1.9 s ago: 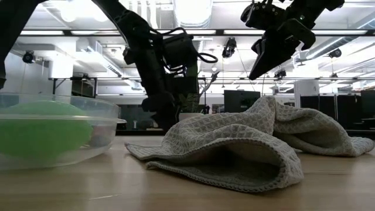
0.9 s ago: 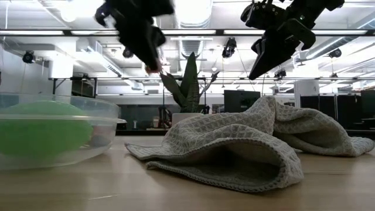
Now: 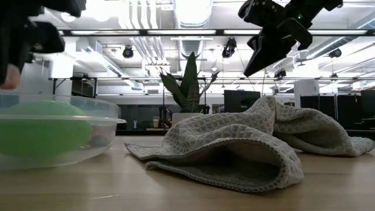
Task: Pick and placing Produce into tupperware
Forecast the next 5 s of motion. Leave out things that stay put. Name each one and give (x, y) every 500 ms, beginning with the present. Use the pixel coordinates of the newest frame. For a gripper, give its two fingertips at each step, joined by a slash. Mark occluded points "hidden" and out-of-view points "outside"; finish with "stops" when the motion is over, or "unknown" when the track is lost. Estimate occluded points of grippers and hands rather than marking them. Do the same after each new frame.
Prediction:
robot's left gripper: (11, 78)/(7, 77) outside (28, 110)/(3, 107) (103, 44)/(96, 37) (115, 19)/(116, 21) (112, 24)/(112, 27) (112, 24)/(112, 27) (111, 22)/(112, 26) (109, 20)/(112, 24) stops
robot's right gripper: (245, 76)/(245, 76) (243, 73)/(242, 73) (242, 73)/(242, 73) (241, 72)/(241, 72) (239, 87)/(238, 87) (222, 118)/(226, 115) (224, 136)/(230, 132) (226, 143)/(230, 139) (227, 141)/(228, 139) (228, 139)/(229, 137) (209, 108)/(211, 109)

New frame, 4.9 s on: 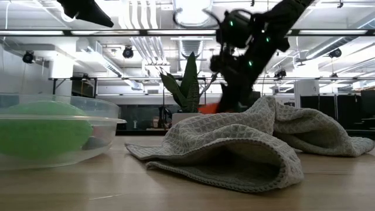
orange toy carrot: (218, 110) (165, 91) (113, 71) (70, 61) (70, 88) (69, 115) (69, 131) stops
robot's left gripper: (108, 19)/(111, 23) (106, 16)/(109, 20) (104, 14)/(108, 18) stops
robot's right gripper: (217, 118)/(219, 118) (173, 64)/(174, 66) (107, 67)/(112, 71) (56, 69)/(70, 75) (68, 95)/(84, 100) (66, 100)/(90, 108) (48, 80)/(84, 93) (159, 65)/(172, 60) (185, 64)/(196, 56) outside (199, 62)/(206, 75)

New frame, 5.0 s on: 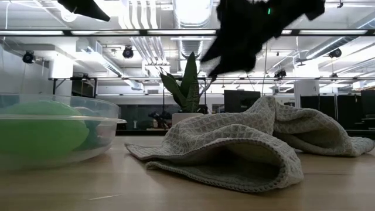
yellow lemon: hidden hidden hidden hidden hidden hidden (196, 106) (140, 59) (57, 47) hidden hidden
robot's right gripper: (199, 62)/(206, 75) (211, 123)/(218, 124) (215, 130)/(221, 131) (210, 145)/(218, 144) (213, 145)/(219, 142) (216, 143)/(219, 141) (190, 114)/(194, 115) (135, 37)/(143, 49) (25, 41)/(50, 55) outside outside

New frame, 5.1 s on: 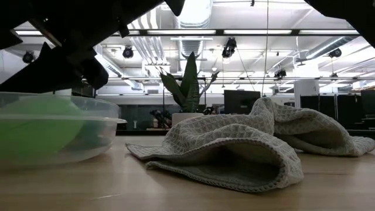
robot's left gripper: (103, 9)/(106, 11) (102, 9)/(105, 10) (101, 7)/(103, 8) (101, 7)/(104, 7) (102, 7)/(105, 7) (104, 7)/(107, 8) (105, 8)/(108, 9) (108, 11)/(112, 13) (109, 11)/(112, 13) (109, 10)/(113, 12) (115, 0)/outside
robot's right gripper: outside outside/(26, 1) outside outside outside outside outside (321, 12)/(321, 12) (306, 39)/(306, 39) (306, 42)/(306, 42) (303, 47)/(303, 47)

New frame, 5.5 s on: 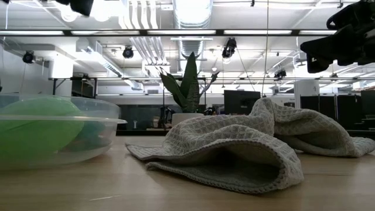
robot's left gripper: outside (80, 5)/(80, 5) (88, 34)/(88, 34) (89, 55)/(89, 55) stops
robot's right gripper: (300, 49)/(300, 49) (300, 50)/(300, 50) (300, 51)/(300, 51) (297, 53)/(297, 53) stops

